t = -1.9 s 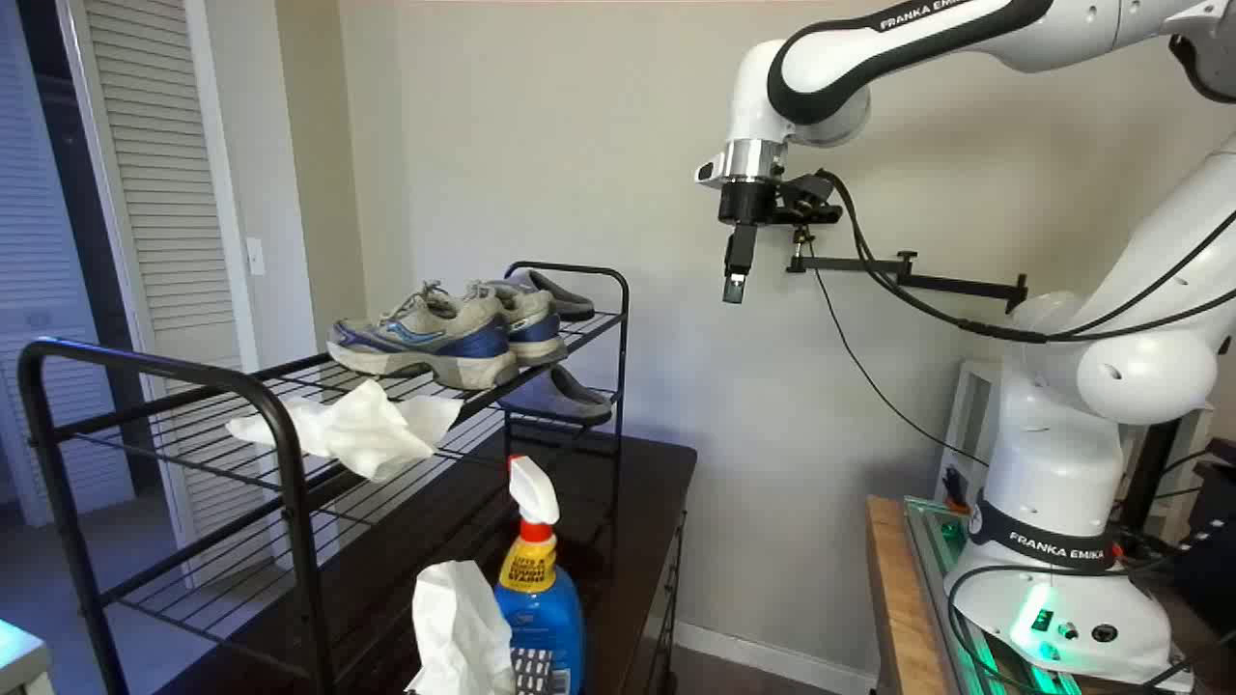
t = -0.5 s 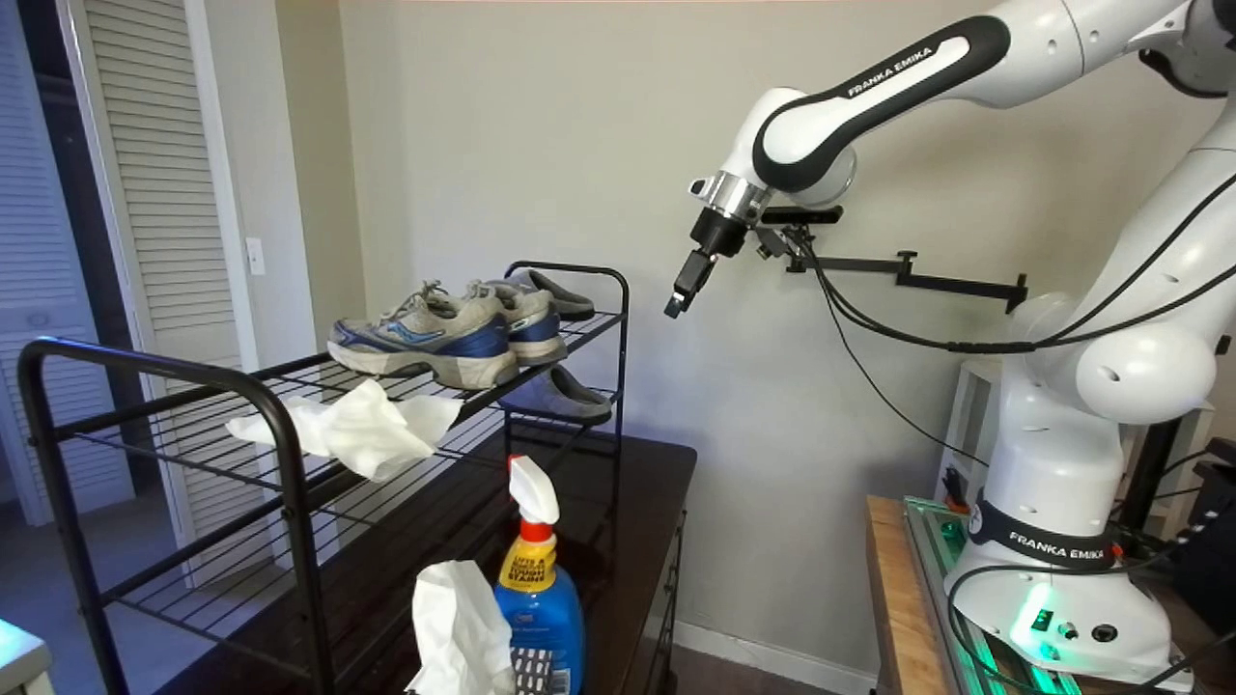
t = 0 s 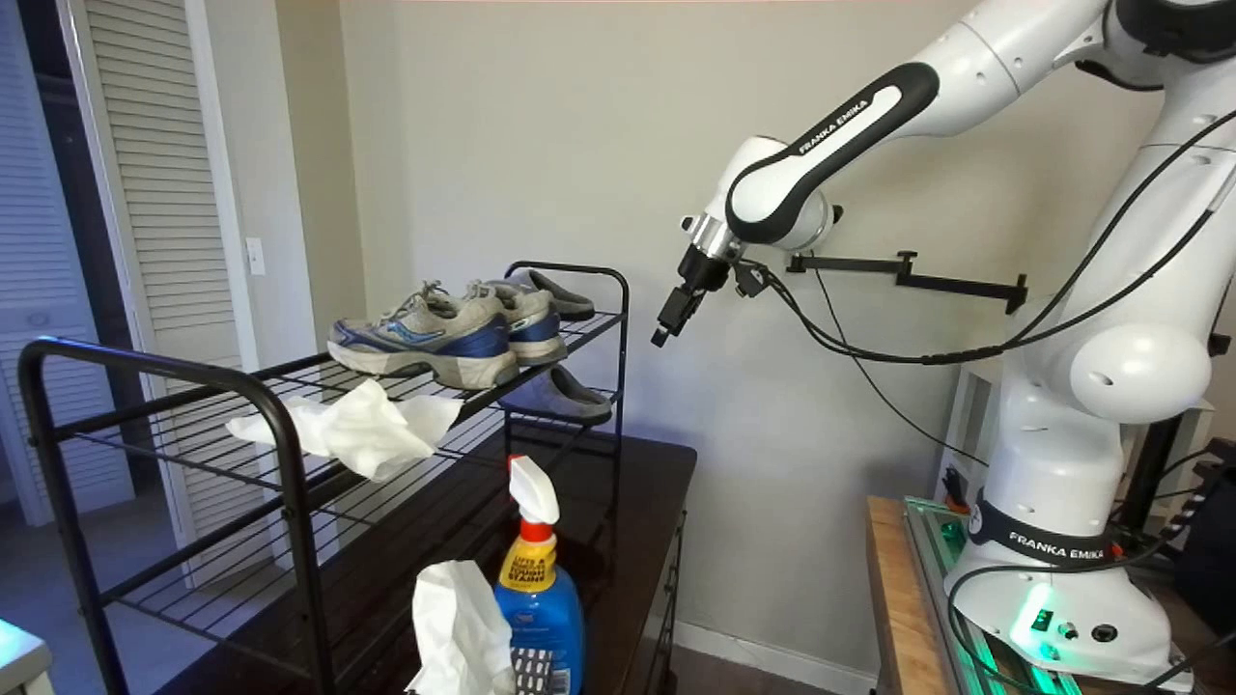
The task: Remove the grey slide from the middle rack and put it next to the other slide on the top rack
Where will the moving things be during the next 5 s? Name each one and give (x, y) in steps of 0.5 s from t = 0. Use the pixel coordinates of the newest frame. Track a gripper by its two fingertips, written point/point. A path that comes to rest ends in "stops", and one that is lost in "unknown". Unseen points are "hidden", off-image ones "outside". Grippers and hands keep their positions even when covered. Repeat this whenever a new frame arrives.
gripper: (671, 334)/(656, 344) (678, 357)/(662, 367) (674, 363)/(658, 370) (671, 363)/(650, 361) (657, 376)/(635, 375) (656, 378)/(635, 378) (638, 350)/(619, 355) (633, 358)/(614, 369) (617, 381)/(599, 394) (603, 381)/(582, 391) (594, 382)/(573, 392)

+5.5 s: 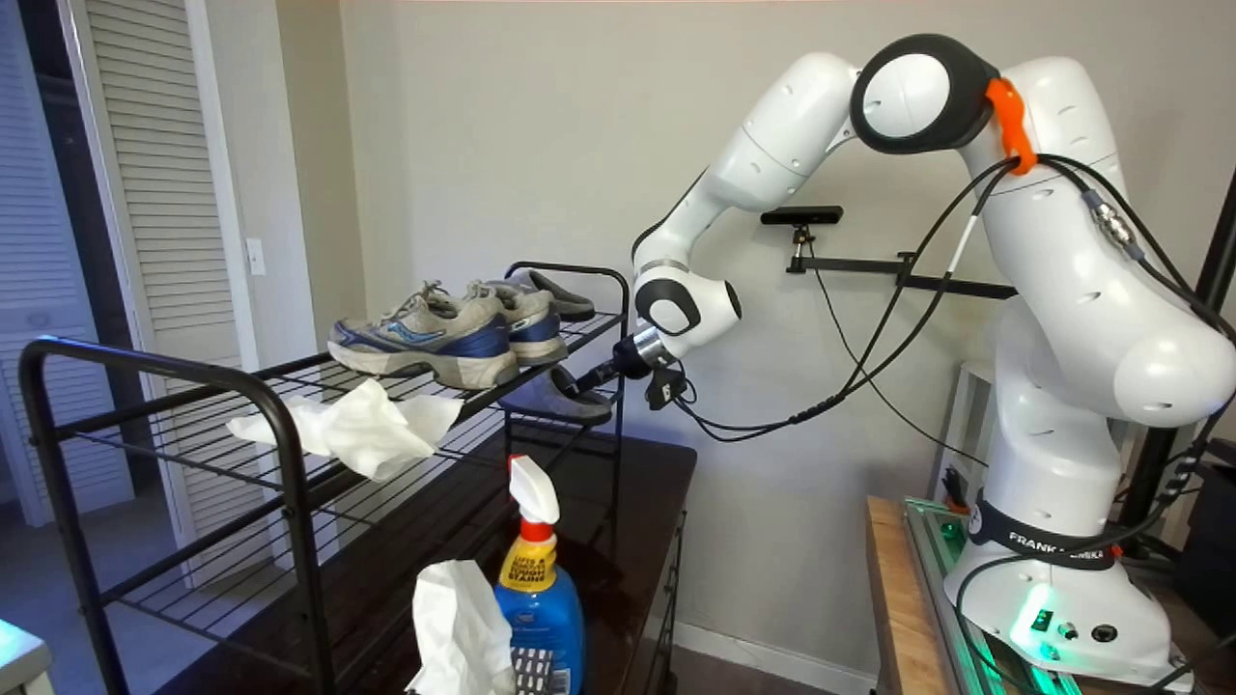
grey slipper: (552, 394) (552, 395) (552, 395) (560, 398) (596, 407) (642, 426) (695, 460) (692, 423) (688, 386) (704, 318) (713, 256)
gripper: (588, 385)/(569, 395) (584, 391)/(566, 399) (573, 396)/(567, 398) (577, 401)/(576, 402) (613, 411)/(612, 412) (662, 427)/(662, 428) (709, 440)/(709, 441) (702, 423)/(703, 424) (694, 371)/(693, 372) (715, 298)/(715, 299) (726, 230)/(725, 230)

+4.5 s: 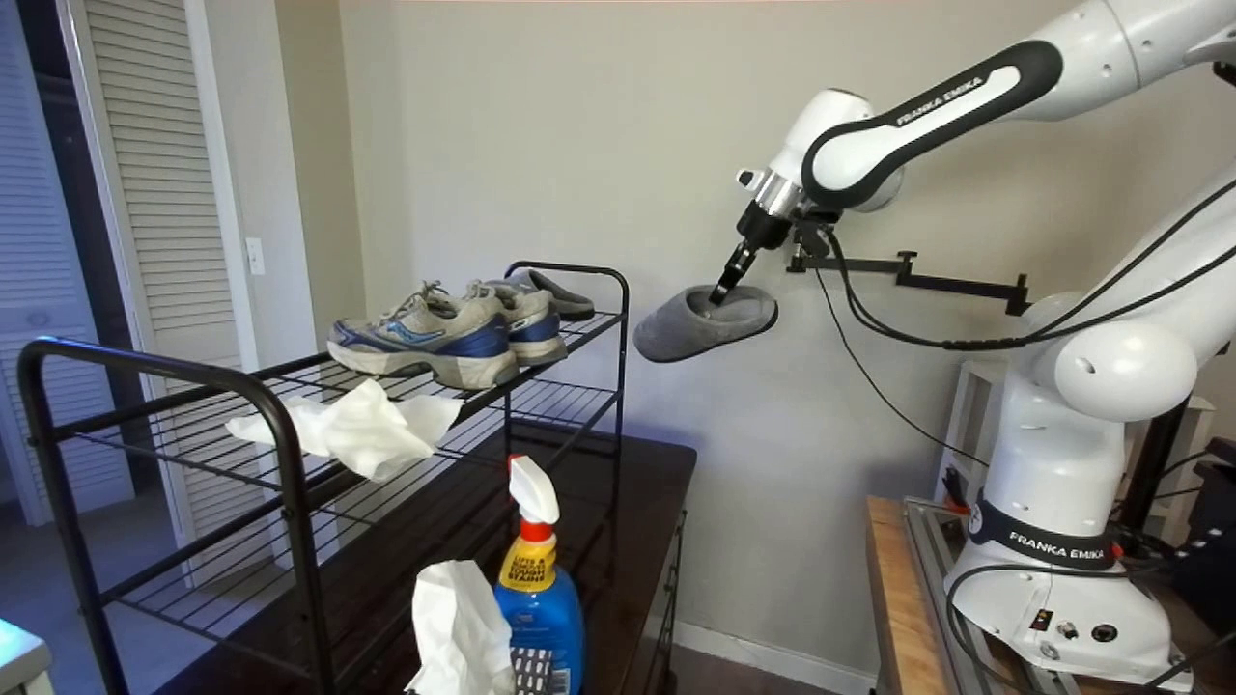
grey slipper: (703, 322) (714, 256) (699, 249) (645, 227) (592, 200) (569, 180) (554, 180) (539, 186) (529, 204) (518, 237) (521, 253)
gripper: (713, 303)/(713, 304) (728, 232)/(728, 232) (715, 229)/(714, 229) (672, 201)/(671, 201) (613, 190)/(612, 190) (592, 165)/(590, 164) (584, 179)/(582, 178) (561, 169)/(559, 167) (553, 194)/(551, 193) (540, 224)/(538, 224) (540, 238)/(538, 237)

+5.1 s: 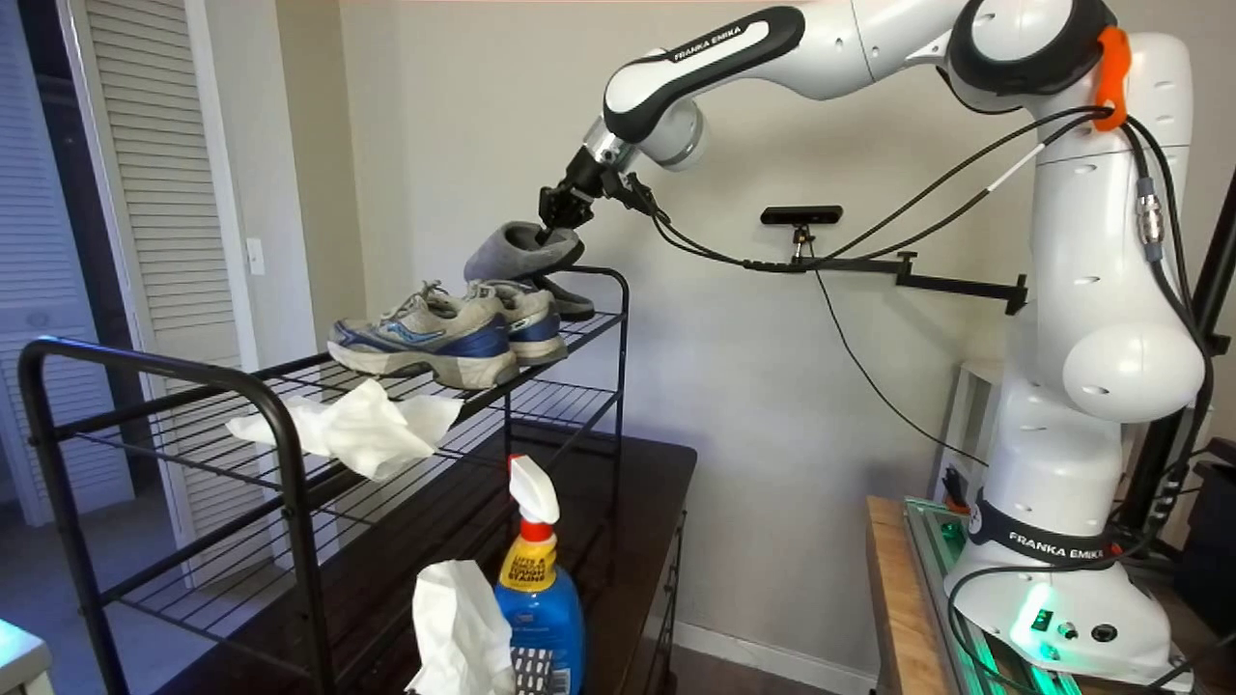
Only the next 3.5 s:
grey slipper: (521, 255) (537, 275) (516, 270) (503, 275) (504, 280) (522, 287) (533, 288) (540, 297)
gripper: (542, 243)/(540, 242) (555, 272)/(553, 271) (535, 263)/(534, 262) (520, 265)/(518, 264) (525, 277)/(523, 276) (532, 292)/(531, 292) (546, 296)/(544, 296) (551, 300)/(548, 300)

